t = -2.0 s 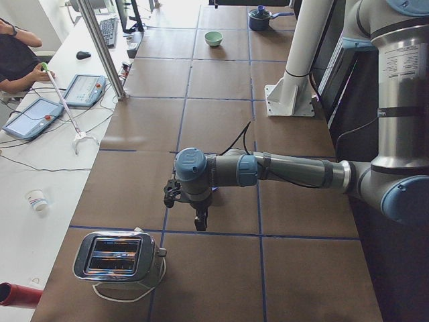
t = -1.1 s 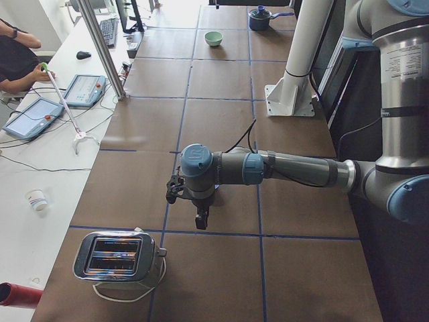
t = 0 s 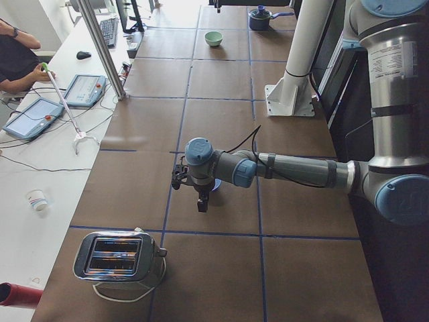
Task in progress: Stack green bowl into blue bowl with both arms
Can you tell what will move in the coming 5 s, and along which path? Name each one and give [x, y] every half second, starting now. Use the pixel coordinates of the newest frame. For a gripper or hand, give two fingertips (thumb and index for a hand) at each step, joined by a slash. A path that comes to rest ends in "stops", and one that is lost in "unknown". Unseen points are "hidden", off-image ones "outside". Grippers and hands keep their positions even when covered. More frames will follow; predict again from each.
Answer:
blue bowl: [207, 182] [207, 182] [204, 174] [199, 159] [198, 141] [206, 116] [215, 93] stops
robot's left gripper: [206, 211]/[209, 190] [208, 200]/[209, 181] [207, 201]/[207, 184] [202, 182]/[202, 181] [201, 131]/[200, 130] [213, 101]/[213, 101] [217, 101]/[217, 100] [217, 102]/[216, 96] [216, 106]/[215, 93] stops
robot's right gripper: [220, 12]/[217, 8] [220, 13]/[217, 8] [221, 13]/[218, 9] [221, 13]/[218, 9] [221, 13]/[218, 9] [221, 14]/[218, 9] [221, 14]/[218, 10] [220, 16]/[218, 12] [212, 25]/[211, 20] [212, 35]/[211, 31] [213, 37]/[213, 36]

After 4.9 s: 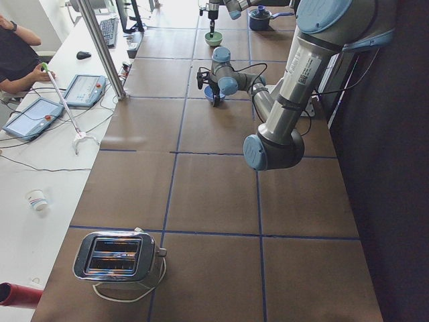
green bowl: [213, 38] [209, 48] [208, 59] [212, 73] [215, 87] stops
hand on the left: [1, 20]/[0, 15] outside outside outside [47, 65]/[50, 68] [47, 65]/[49, 69] [46, 66]/[49, 69] [47, 65]/[50, 69] [47, 65]/[51, 68] [49, 58]/[56, 58] [51, 54]/[58, 52]
hand on the right: [44, 64]/[54, 74] [44, 64]/[54, 74] [44, 64]/[54, 74] [44, 64]/[54, 74] [44, 64]/[54, 74] [45, 66]/[53, 75] [46, 67]/[52, 76] [47, 66]/[53, 74] [48, 66]/[53, 72] [40, 71]/[44, 76] [34, 77]/[36, 81]
robot's left gripper: [216, 106]/[214, 93] [214, 104]/[212, 89] [216, 109]/[213, 93] [215, 110]/[212, 95] [215, 110]/[212, 95] [215, 110]/[212, 95] [214, 120]/[212, 104] [206, 153]/[211, 137] [194, 188]/[204, 170] [194, 210]/[203, 187] [197, 211]/[204, 189]
robot's right gripper: [213, 37]/[213, 35] [213, 38]/[213, 38] [211, 58]/[212, 58] [219, 77]/[220, 77] [219, 82]/[219, 82] [219, 83]/[222, 81] [216, 64]/[221, 61] [211, 34]/[213, 30] [214, 8]/[213, 3] [220, 1]/outside [220, 1]/outside

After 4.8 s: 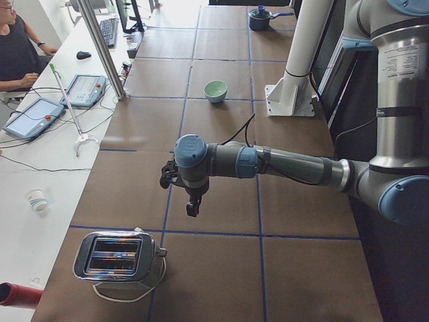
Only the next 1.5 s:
hand on the right: [36, 74]/[38, 78] [31, 81]/[31, 87] [27, 88]/[25, 95] [27, 87]/[25, 95]

